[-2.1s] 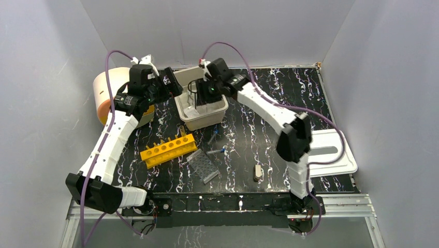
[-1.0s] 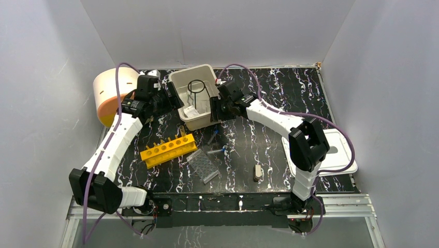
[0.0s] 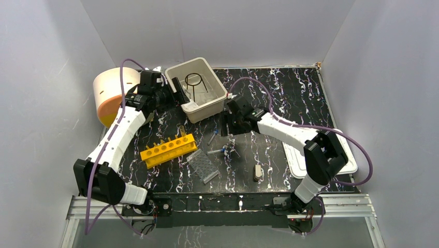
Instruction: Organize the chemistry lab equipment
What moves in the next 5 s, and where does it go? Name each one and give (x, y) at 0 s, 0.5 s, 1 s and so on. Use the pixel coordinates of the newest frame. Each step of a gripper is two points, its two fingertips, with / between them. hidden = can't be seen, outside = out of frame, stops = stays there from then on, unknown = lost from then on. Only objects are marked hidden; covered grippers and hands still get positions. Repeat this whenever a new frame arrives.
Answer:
blue-capped test tube: (216, 151) (216, 151) (216, 151) (216, 151) (216, 151) (224, 141) (234, 124) (229, 118) (227, 118) (228, 104) (230, 90)
robot's left gripper: (172, 107)/(189, 100) (172, 107)/(188, 99) (172, 107)/(188, 99) (171, 104)/(187, 97) (171, 103)/(188, 95) (181, 101)/(196, 94) (214, 117)/(227, 111) (224, 119)/(228, 116) (225, 116)/(227, 115) (222, 92)/(223, 90) (222, 86)/(222, 84)
robot's right gripper: (222, 134)/(236, 132) (218, 151)/(228, 145) (218, 154)/(224, 146) (218, 151)/(220, 148) (222, 153)/(223, 151) (232, 145)/(233, 144) (236, 130)/(238, 129) (230, 126)/(231, 125) (223, 126)/(233, 120) (226, 92)/(234, 98) (231, 85)/(232, 90)

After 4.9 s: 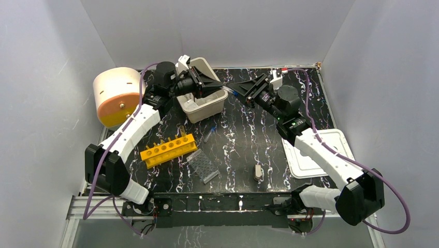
blue-capped test tube: (230, 90) (229, 91) (227, 95) (222, 118) hidden hidden hidden hidden hidden hidden (200, 148)
robot's left gripper: (222, 86)/(223, 84) (222, 86)/(222, 84) (210, 99)/(217, 83) (170, 89)/(187, 79) (137, 82)/(160, 74) (132, 79)/(156, 70) (138, 81)/(161, 72) (138, 81)/(161, 73) (139, 83)/(162, 74) stops
robot's right gripper: (230, 85)/(232, 91) (231, 87)/(232, 88) (231, 88)/(232, 89) (227, 125)/(229, 125) (204, 142)/(206, 141) (199, 144)/(201, 143) (199, 146)/(201, 144) (200, 146)/(201, 145) (199, 147)/(201, 146) (197, 147)/(202, 143) (201, 134)/(211, 131)

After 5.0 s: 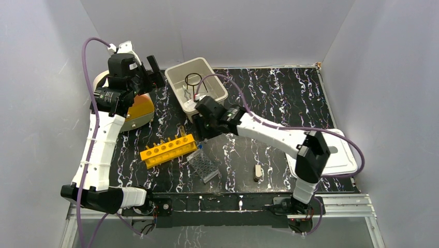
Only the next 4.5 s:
robot's left gripper: (141, 85)/(163, 77) (144, 86)/(166, 79) (146, 87)/(168, 79) (146, 86)/(168, 78) (146, 86)/(168, 78) (146, 87)/(168, 79) (146, 87)/(168, 79) (146, 87)/(168, 79) (147, 89)/(168, 80) (150, 90)/(171, 81)
robot's right gripper: (198, 138)/(207, 135) (211, 129)/(223, 129) (208, 129)/(222, 130) (205, 132)/(218, 132) (208, 132)/(218, 132) (207, 132)/(219, 131) (206, 133)/(219, 131) (208, 136)/(219, 134) (217, 139)/(220, 138) (219, 138)/(220, 138)

